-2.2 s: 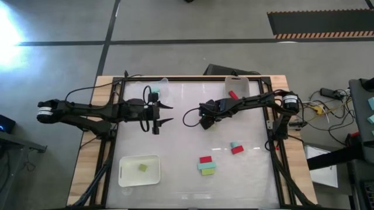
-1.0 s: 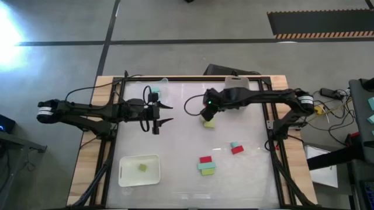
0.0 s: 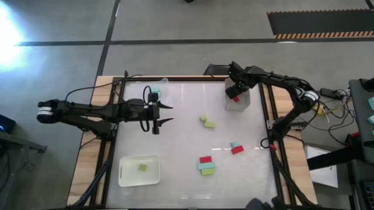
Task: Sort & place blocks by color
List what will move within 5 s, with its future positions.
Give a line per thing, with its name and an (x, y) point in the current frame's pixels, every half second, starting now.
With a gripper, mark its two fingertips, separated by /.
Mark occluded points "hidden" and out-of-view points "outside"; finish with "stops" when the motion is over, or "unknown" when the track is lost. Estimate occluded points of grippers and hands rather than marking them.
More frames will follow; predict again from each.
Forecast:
robot's left gripper: (173, 108)/(173, 117) (173, 108)/(173, 117) (172, 109)/(173, 117) (176, 110)/(178, 118) (185, 111)/(187, 120) (192, 112)/(194, 120) (200, 115)/(202, 122) (205, 116)/(207, 123) (203, 114)/(205, 121) stops
robot's right gripper: (237, 90)/(240, 88) (236, 89)/(241, 86) (231, 91)/(235, 88) (219, 107)/(221, 103) (212, 119)/(213, 116) (208, 118)/(209, 116) (213, 116)/(214, 113) stops

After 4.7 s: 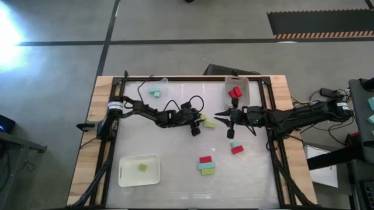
short green block: (203, 117) (196, 127) (176, 150) hidden hidden hidden (129, 166) stops
robot's left gripper: (202, 115)/(203, 119) (198, 121)/(199, 126) (161, 151)/(161, 156) (129, 163)/(130, 167) (128, 161)/(129, 167) (139, 157)/(139, 165) (172, 139)/(171, 148) (174, 131)/(174, 140) (175, 131)/(175, 140) (176, 131)/(176, 140) (179, 131)/(180, 140)
robot's right gripper: (214, 117)/(215, 115) (215, 118)/(215, 116) (215, 119)/(215, 117) (215, 119)/(215, 117) (215, 119)/(215, 117) (217, 123)/(217, 121) (219, 126)/(219, 124) (213, 129)/(215, 122) (210, 129)/(212, 121) (209, 127)/(210, 124) (201, 127)/(202, 123)

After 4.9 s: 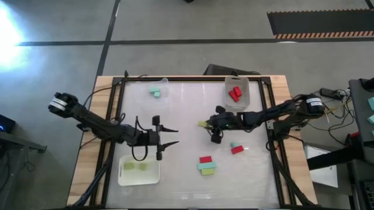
long green block: (203, 124) (199, 126) (194, 128) (192, 129) (191, 131) hidden hidden hidden hidden hidden (142, 177)
robot's left gripper: (179, 132)/(179, 141) (183, 128)/(184, 137) (190, 124)/(192, 133) (193, 125)/(195, 131) (193, 126)/(195, 132) (181, 133)/(181, 139) (144, 166)/(145, 171) (139, 174)/(139, 179) (139, 173)/(138, 179) (148, 170)/(146, 176) (180, 143)/(177, 149)
robot's right gripper: (204, 127)/(205, 123) (195, 130)/(194, 126) (193, 130)/(193, 125) (194, 132)/(193, 127) (195, 134)/(193, 123) (201, 132)/(200, 124) (203, 133)/(202, 126) (202, 133)/(202, 126) (202, 133)/(202, 126) (202, 133)/(202, 126) (207, 146)/(206, 142)

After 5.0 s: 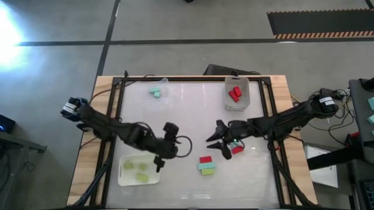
red rectangular block: (237, 150) (237, 150) hidden hidden hidden hidden hidden (236, 79) hidden hidden (230, 88)
robot's left gripper: (180, 143)/(177, 149) (188, 139)/(186, 145) (188, 138)/(187, 145) (189, 137)/(188, 144) (189, 137)/(188, 143) (190, 132)/(188, 138) (188, 128)/(187, 134) stops
robot's right gripper: (207, 146)/(206, 142) (227, 147)/(227, 144) (239, 150)/(239, 144) (241, 153)/(240, 145) (241, 152)/(240, 148) (238, 156)/(238, 151) (230, 132)/(231, 127) (238, 90)/(241, 88) (235, 86)/(238, 84) (235, 87)/(240, 84) (230, 106)/(233, 103)

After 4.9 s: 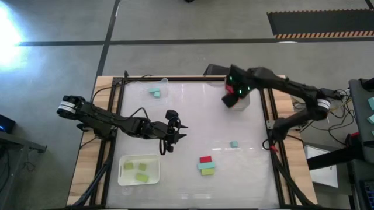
small teal block: (234, 145) hidden hidden hidden hidden hidden (208, 135) (207, 133) stops
robot's left gripper: (187, 127)/(187, 134) (187, 128)/(187, 134) (187, 128)/(187, 134) (187, 128)/(187, 134) (187, 127)/(187, 134) (190, 129)/(190, 136) (194, 131)/(194, 138) (202, 127)/(203, 139) (208, 128)/(209, 141) (210, 128)/(211, 137) (210, 129)/(211, 134)
robot's right gripper: (230, 99)/(234, 96) (237, 136)/(238, 130) (236, 146)/(236, 140) (236, 147)/(236, 140) (234, 147)/(234, 143) (215, 143)/(215, 138) (206, 136)/(206, 132) (205, 136)/(205, 132) stops

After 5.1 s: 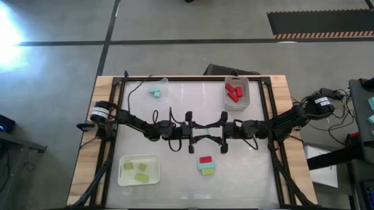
small teal block: (208, 131) (192, 122) hidden hidden hidden hidden (144, 95) stops
red rectangular block: (206, 159) (206, 159) (206, 159) (206, 159) (206, 159) (206, 159) (206, 159) (205, 159) (204, 160) (204, 155) (204, 151)
robot's left gripper: (210, 129)/(211, 134) (197, 120)/(197, 125) (164, 95)/(166, 99) (145, 86)/(147, 89) (143, 86)/(147, 93) (155, 88)/(161, 95) (179, 109)/(181, 119) (183, 124)/(185, 134) stops
robot's right gripper: (205, 136)/(205, 127) (208, 135)/(209, 127) (209, 135)/(210, 127) (209, 134)/(210, 126) (209, 134)/(210, 126) (209, 134)/(210, 127) (208, 140)/(209, 132) (208, 151)/(209, 143) (208, 158)/(209, 149) (205, 155)/(206, 147) (205, 146)/(206, 137)

